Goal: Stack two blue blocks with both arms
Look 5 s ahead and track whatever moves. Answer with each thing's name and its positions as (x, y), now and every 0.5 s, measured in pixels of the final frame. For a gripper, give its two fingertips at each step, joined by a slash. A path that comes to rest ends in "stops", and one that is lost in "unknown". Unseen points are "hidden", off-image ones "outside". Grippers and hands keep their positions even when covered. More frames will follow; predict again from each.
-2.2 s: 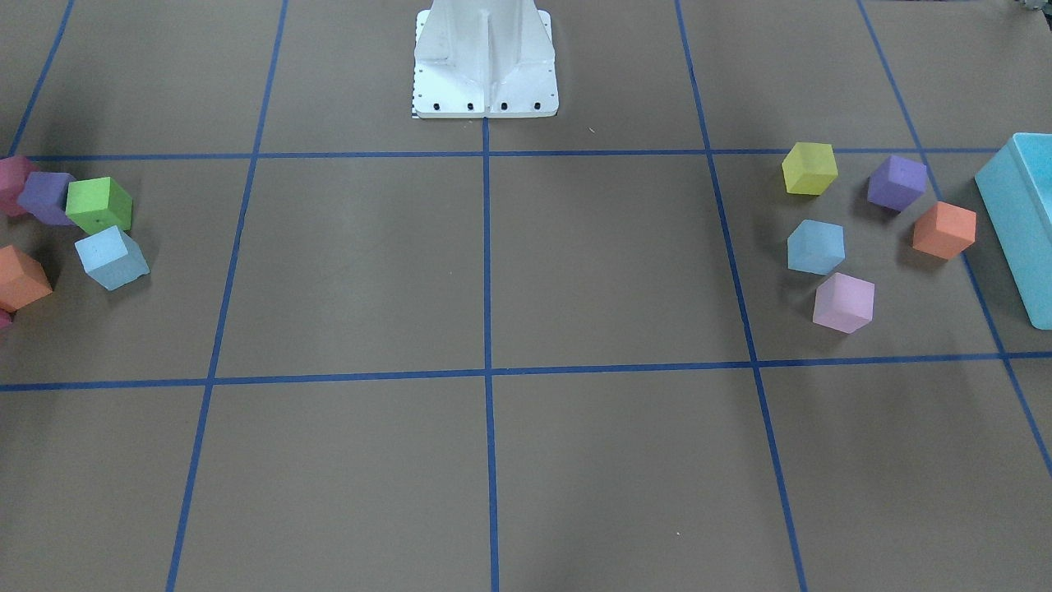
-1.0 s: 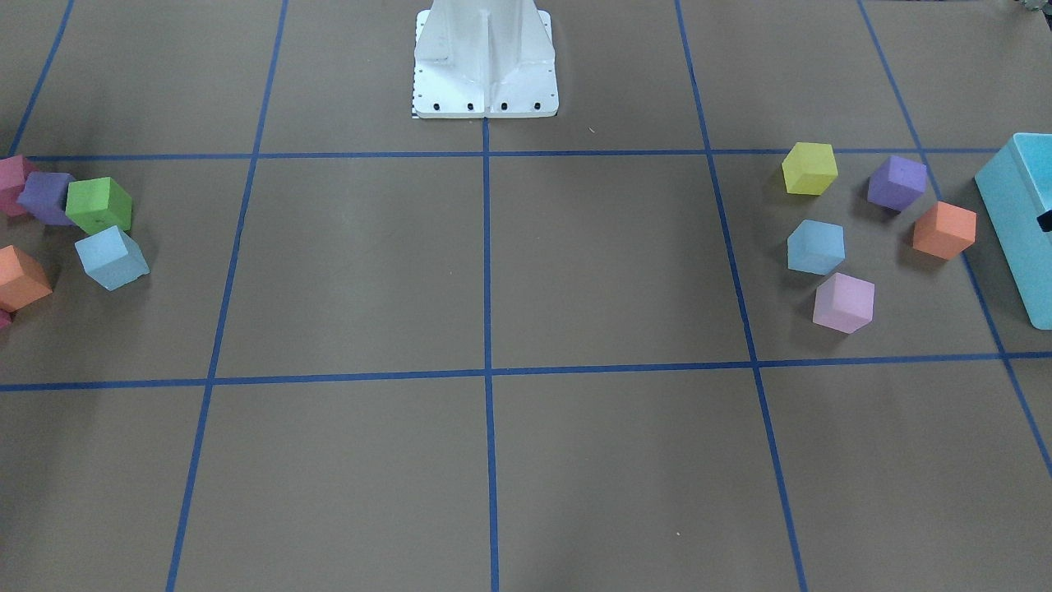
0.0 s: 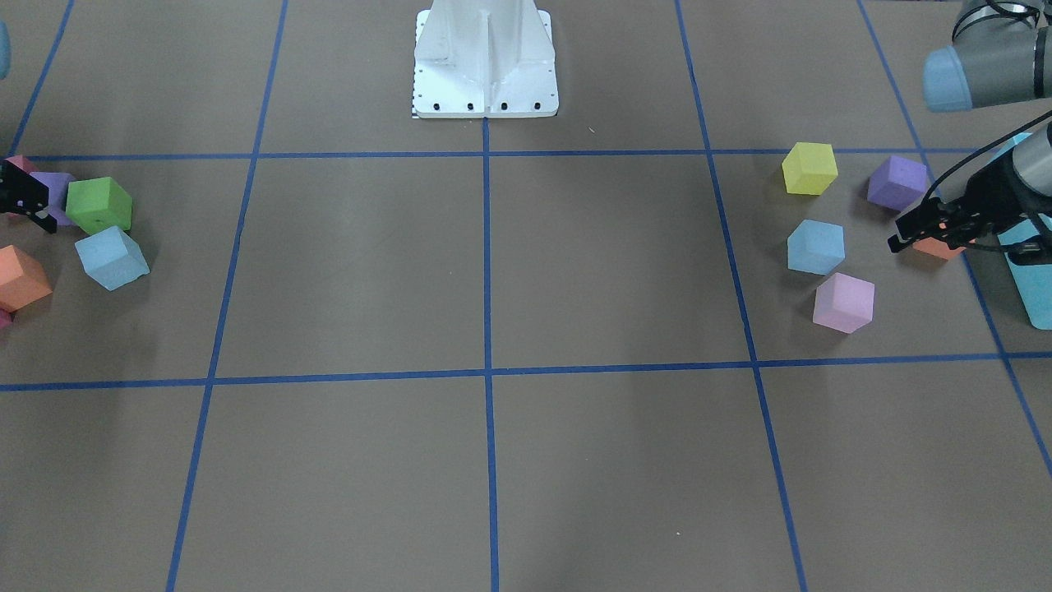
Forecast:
robot's left gripper: (947, 245)/(893, 247) (920, 247)/(868, 247) stops
robot's right gripper: (54, 230)/outside (86, 234)/(18, 251) (101, 237)/(34, 252) (118, 243)/(53, 263) (133, 242)/(71, 264) (131, 241)/(69, 263) (136, 245)/(76, 266) (141, 256)/(85, 278) (139, 262)/(94, 279) (138, 261)/(101, 276) (142, 258)/(107, 273)

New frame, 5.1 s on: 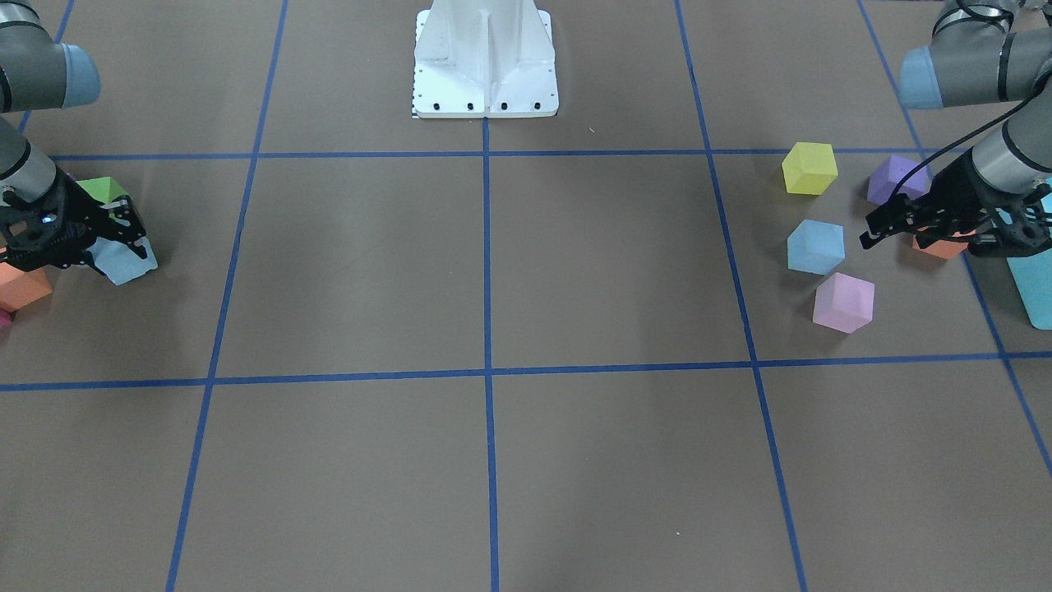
light blue block: (123, 255) (201, 237) (279, 220) (358, 202) (387, 193) (410, 194) (434, 207) (464, 223) (471, 238) (478, 254) (483, 266)
light blue block: (815, 247) (815, 247) (815, 247) (815, 247) (815, 247) (815, 247) (814, 247) (809, 247) (801, 244) (793, 242) (777, 241)
robot's left gripper: (917, 245)/(865, 244) (910, 243)/(856, 240) (874, 249)/(819, 242) (860, 249)/(806, 240) (858, 252)/(805, 242) (850, 256)/(799, 246) (834, 259)/(794, 252) (824, 258)/(794, 252) (821, 255)/(791, 249) (813, 249)/(782, 243) (800, 249)/(769, 245)
robot's right gripper: (143, 257)/(108, 271) (184, 242)/(146, 255) (309, 224)/(273, 232) (381, 207)/(344, 212) (412, 198)/(376, 201) (426, 203)/(392, 206) (444, 213)/(411, 216) (480, 234)/(447, 236) (487, 249)/(454, 251) (499, 271)/(465, 273) (506, 271)/(459, 273)

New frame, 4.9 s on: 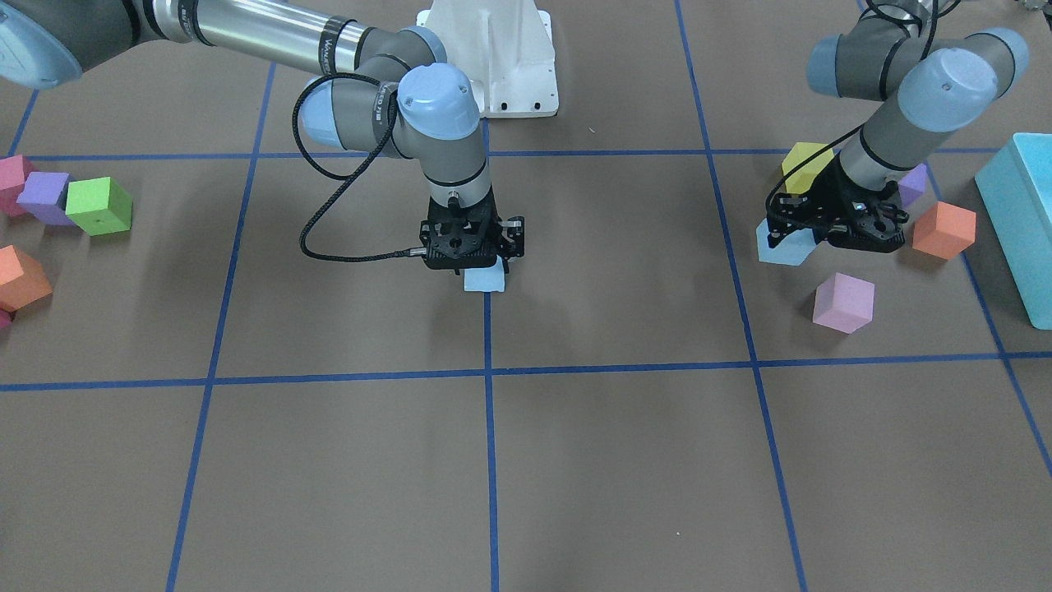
light blue block: (786, 240) (730, 245) (675, 250) (619, 253) (564, 255) (521, 257) hidden hidden (487, 250) stops
robot's left gripper: (802, 248)/(771, 244) (763, 258)/(730, 256) (699, 258)/(664, 256) (627, 270)/(592, 268) (576, 271)/(540, 269) (529, 259)/(493, 257) (501, 251)/(466, 250) (499, 251)/(464, 249) (505, 254)/(466, 252) (516, 255)/(455, 252) (535, 258)/(470, 253)
robot's right gripper: (504, 272)/(461, 273) (509, 271)/(451, 274) (462, 278)/(401, 284) (389, 305)/(325, 315) (361, 313)/(296, 324) (346, 317)/(281, 328) (340, 319)/(275, 330) (339, 319)/(274, 330) (339, 319)/(274, 330) (339, 319)/(274, 329) (312, 303)/(245, 316)

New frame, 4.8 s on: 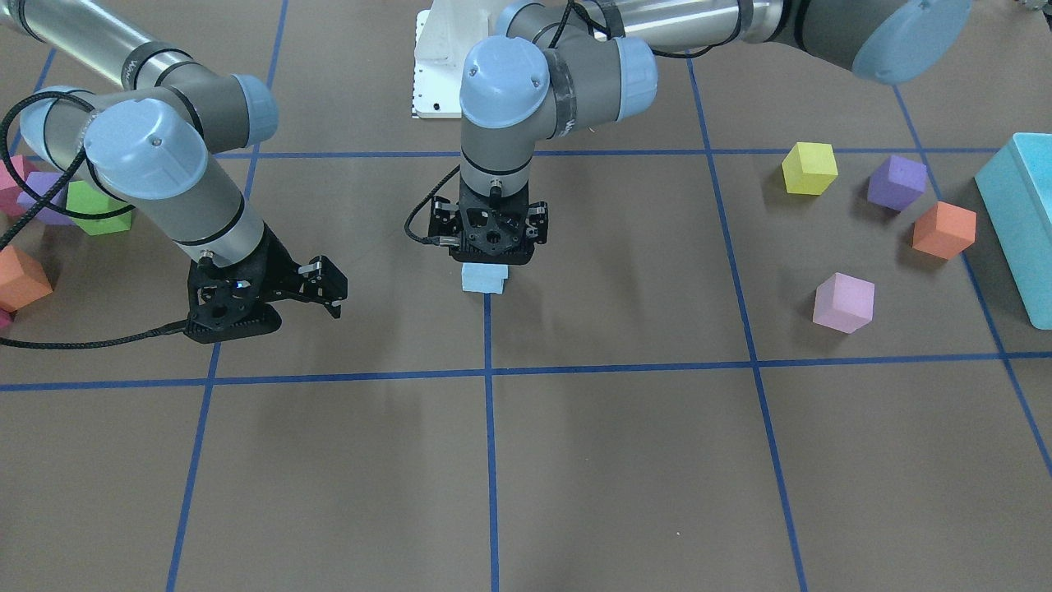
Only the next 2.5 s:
robot's left gripper: (518, 253)/(456, 250) (597, 267)/(529, 257) (821, 272)/(744, 252) outside/(986, 256) outside outside
robot's right gripper: (334, 314)/(269, 325) (253, 302)/(183, 320) (127, 325)/(45, 343) outside outside outside

